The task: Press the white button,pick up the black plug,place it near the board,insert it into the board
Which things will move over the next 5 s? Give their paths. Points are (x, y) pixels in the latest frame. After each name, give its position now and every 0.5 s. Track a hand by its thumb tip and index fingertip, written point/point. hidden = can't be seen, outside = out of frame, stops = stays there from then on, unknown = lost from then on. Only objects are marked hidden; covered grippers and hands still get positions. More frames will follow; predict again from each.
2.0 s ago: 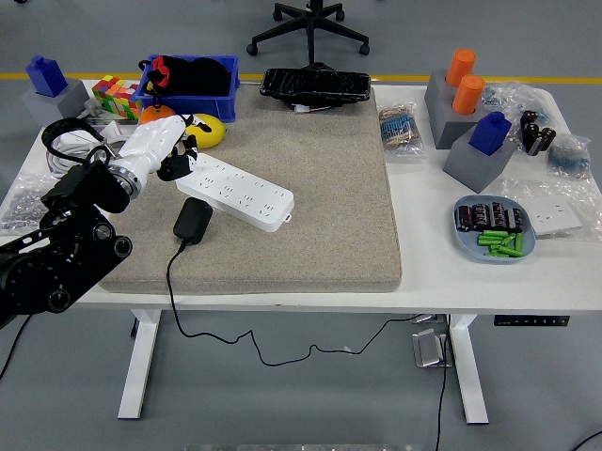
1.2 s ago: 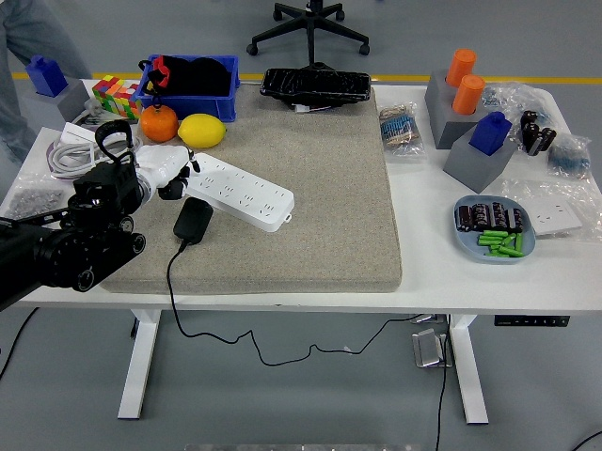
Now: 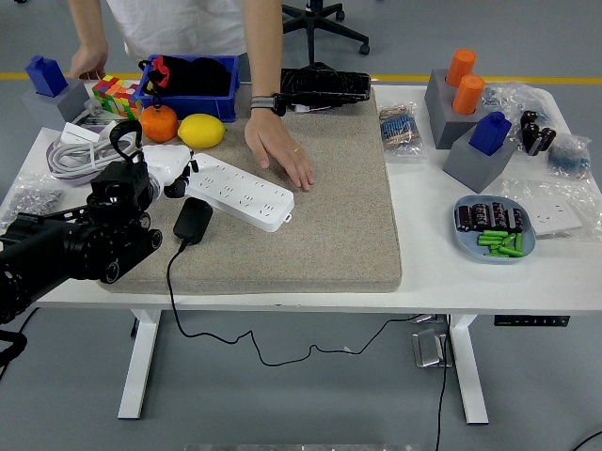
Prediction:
black plug adapter: (193, 220) (195, 220) (195, 220) (193, 220) (193, 220) (193, 220) (193, 220) (193, 220) (192, 220) (195, 216) (204, 200)
white and black robot hand: (187, 170)/(197, 171) (193, 173)/(202, 172) (194, 172)/(205, 171) (200, 143)/(215, 137) (210, 175)/(208, 151) (220, 210)/(195, 170) (220, 225)/(186, 183) (217, 231)/(187, 195) (211, 234)/(186, 201) (210, 232)/(188, 198) (217, 217)/(196, 184)
human hand on the left: (103, 77)/(83, 88) (75, 77)/(83, 93) stops
human hand on the right: (265, 167)/(299, 186) (263, 178)/(298, 194) stops

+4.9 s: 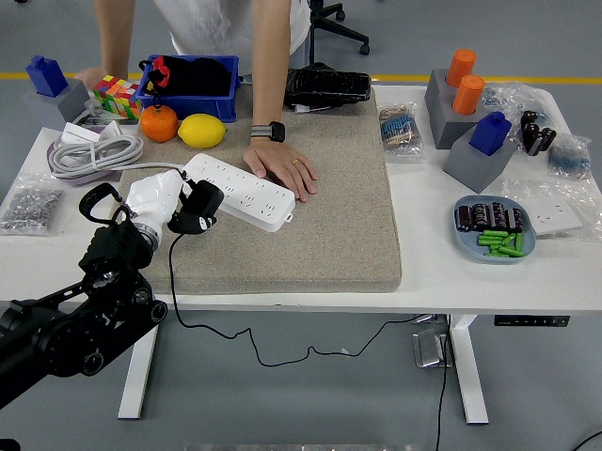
black plug adapter: (202, 203) (211, 190) (222, 187) (220, 189) stops
white and black robot hand: (215, 220)/(195, 186) (224, 207)/(203, 174) (234, 203)/(215, 171) (232, 206)/(214, 174) (227, 208)/(208, 176) (228, 210)/(209, 176) (238, 203)/(210, 175) (248, 195)/(214, 158) (256, 208)/(231, 158) (253, 223)/(233, 166) (243, 227)/(219, 172)

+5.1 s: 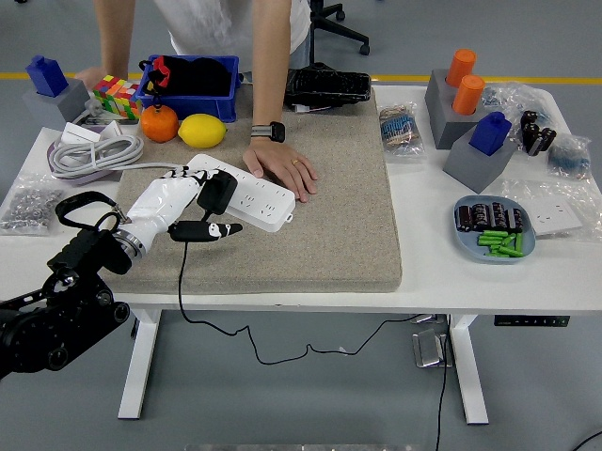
white and black robot hand: (243, 226)/(219, 171) (245, 226)/(222, 173) (252, 229)/(229, 175) (258, 220)/(238, 170) (251, 188)/(224, 138) (216, 155)/(178, 107) (166, 130)/(127, 96) (133, 126)/(98, 100) (121, 131)/(88, 103) (119, 139)/(88, 114) (127, 169)/(101, 146)
human hand on the left: (73, 77)/(82, 93) (73, 77)/(82, 93) (74, 77)/(83, 93) (74, 77)/(82, 93) (69, 66)/(79, 82) (63, 50)/(74, 65) outside outside outside outside outside
human hand on the right: (259, 176)/(297, 198) (259, 176)/(297, 198) (260, 176)/(298, 198) (259, 176)/(298, 198) (254, 136)/(287, 161) (246, 76)/(271, 106) outside outside outside outside outside

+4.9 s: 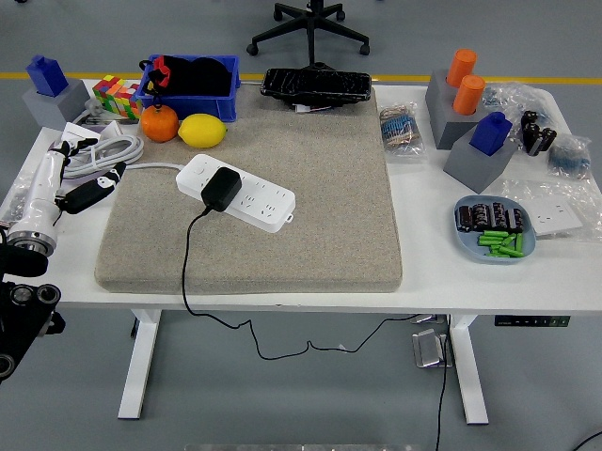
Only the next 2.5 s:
white and black robot hand: (124, 163)/(98, 140) (137, 190)/(113, 168) (142, 199)/(119, 176) (149, 183)/(126, 156) (147, 154)/(119, 127) (141, 137)/(111, 111)

